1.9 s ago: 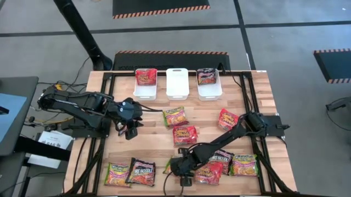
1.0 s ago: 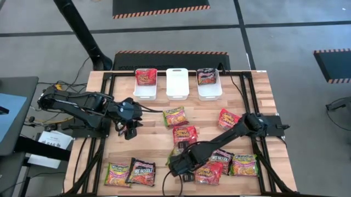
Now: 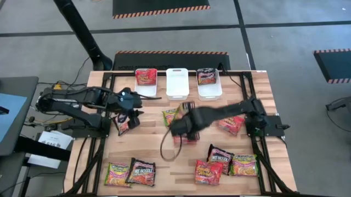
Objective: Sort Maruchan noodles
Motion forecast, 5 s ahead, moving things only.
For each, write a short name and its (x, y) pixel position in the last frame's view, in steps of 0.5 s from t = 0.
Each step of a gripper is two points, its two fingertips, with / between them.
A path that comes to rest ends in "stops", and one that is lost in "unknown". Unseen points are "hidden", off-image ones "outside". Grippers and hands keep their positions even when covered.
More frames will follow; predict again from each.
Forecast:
green and pink noodle packet: (184, 115) (185, 84) hidden (177, 72) (176, 71) (176, 71) (176, 73) (177, 75) stops
robot's left gripper: (143, 107)/(144, 112) (142, 103)/(144, 107) (142, 99)/(144, 103) (141, 96)/(143, 100) (141, 96)/(143, 99) (141, 96)/(143, 99) (141, 96)/(143, 99) (141, 96)/(143, 99) (141, 96)/(143, 99) (134, 98)/(136, 102) (125, 112)/(127, 115)
robot's right gripper: (189, 117)/(189, 116) (186, 84)/(186, 83) (179, 75)/(179, 75) (178, 75)/(178, 74) (179, 74)/(178, 72) (178, 73)/(178, 71) (179, 74)/(178, 70) (182, 78)/(182, 72) (184, 80)/(184, 75) (196, 89)/(197, 83) (195, 105)/(197, 99)

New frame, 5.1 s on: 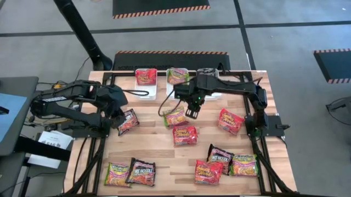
black fire noodle packet: (141, 172) (141, 172) (141, 172) (141, 172) (141, 172) (141, 172) (142, 176) (144, 175) (143, 173) (144, 167) (148, 159)
robot's left gripper: (125, 116)/(127, 120) (124, 128)/(125, 132) (132, 138)/(132, 142) (135, 146)/(135, 150) (140, 158)/(141, 163) (144, 166)/(144, 172) (142, 167)/(143, 172) (143, 167)/(143, 171) (142, 173)/(142, 173) (146, 163)/(146, 163) (147, 154)/(147, 154)
robot's right gripper: (195, 108)/(197, 102) (194, 122)/(197, 115) (195, 126)/(197, 119) (194, 126)/(197, 119) (194, 126)/(197, 119) (194, 126)/(197, 119) (194, 126)/(196, 119) (194, 125)/(196, 119) (193, 125)/(195, 119) stops

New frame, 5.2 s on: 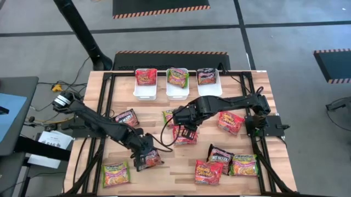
black fire noodle packet: (149, 159) (149, 159) (149, 159) (150, 159) (152, 157) (150, 152) (153, 148) stops
robot's left gripper: (146, 152)/(146, 152) (145, 150)/(145, 153) (147, 152)/(148, 157) (148, 153)/(149, 158) (149, 153)/(149, 153) (150, 148)/(150, 148) (148, 136)/(148, 136) (141, 129)/(141, 129) (139, 125)/(139, 125) stops
robot's right gripper: (190, 126)/(193, 120) (190, 126)/(193, 120) (190, 126)/(193, 120) (190, 126)/(193, 119) (190, 125)/(193, 119) (190, 124)/(192, 119) (189, 126)/(192, 121) (172, 134)/(175, 127) (160, 138)/(159, 127) (156, 143)/(153, 133) (156, 148)/(153, 139)

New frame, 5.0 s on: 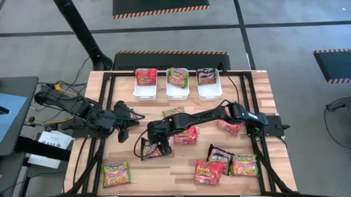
black fire noodle packet: (153, 148) (151, 146) (154, 144) (169, 118) (185, 93) hidden hidden hidden (209, 82) (209, 82) (209, 85)
robot's left gripper: (138, 123)/(138, 123) (138, 123)/(138, 123) (136, 123)/(136, 123) (136, 122)/(136, 122) (137, 118)/(137, 118) (137, 113)/(137, 113) (137, 106)/(137, 106) (137, 101)/(137, 101) (136, 98)/(136, 98) (136, 102)/(136, 102) (136, 103)/(137, 104)
robot's right gripper: (156, 148)/(153, 139) (158, 147)/(157, 139) (157, 144)/(157, 143) (170, 121)/(170, 121) (195, 91)/(195, 91) (210, 77)/(210, 77) (212, 77)/(212, 77) (210, 80)/(210, 78) (209, 79)/(210, 75) (213, 77)/(213, 70) (214, 76)/(214, 69)

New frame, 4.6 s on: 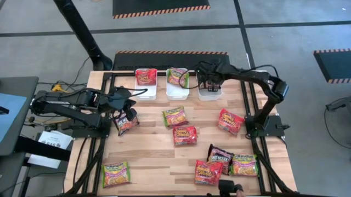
robot's left gripper: (136, 102)/(136, 102) (136, 102)/(137, 104) (143, 102)/(145, 105) (160, 104)/(161, 108) (173, 110)/(174, 114) (180, 119)/(181, 124) (185, 123)/(186, 128) (185, 128)/(185, 133) (182, 131)/(183, 135) (182, 138)/(182, 138) (183, 138)/(183, 138)
robot's right gripper: (212, 77)/(213, 71) (214, 75)/(214, 68) (216, 66)/(217, 58) (217, 59)/(220, 52) (221, 68)/(225, 61) (214, 73)/(219, 66) (212, 75)/(217, 68) (212, 75)/(217, 69) (209, 74)/(214, 68) stops

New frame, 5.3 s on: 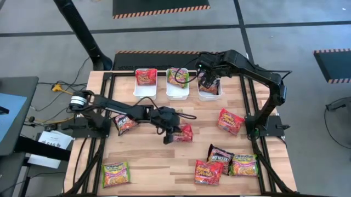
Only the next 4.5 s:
red noodle packet: (181, 132) (166, 105) (150, 79) (146, 78) (144, 79) (144, 82) stops
robot's left gripper: (181, 131)/(181, 131) (166, 103)/(166, 103) (151, 78)/(151, 78) (143, 74)/(143, 74) (146, 77)/(146, 77) (147, 79)/(147, 80) (144, 73)/(145, 77) (146, 68)/(148, 72) (145, 70)/(147, 74) (144, 71)/(146, 75)
robot's right gripper: (209, 74)/(214, 67) (209, 73)/(214, 67) (209, 73)/(214, 67) (209, 74)/(214, 67) (209, 74)/(214, 67) (209, 74)/(214, 67) (207, 79)/(212, 73) (205, 101)/(209, 95) (214, 132)/(217, 125) (233, 157)/(235, 148)

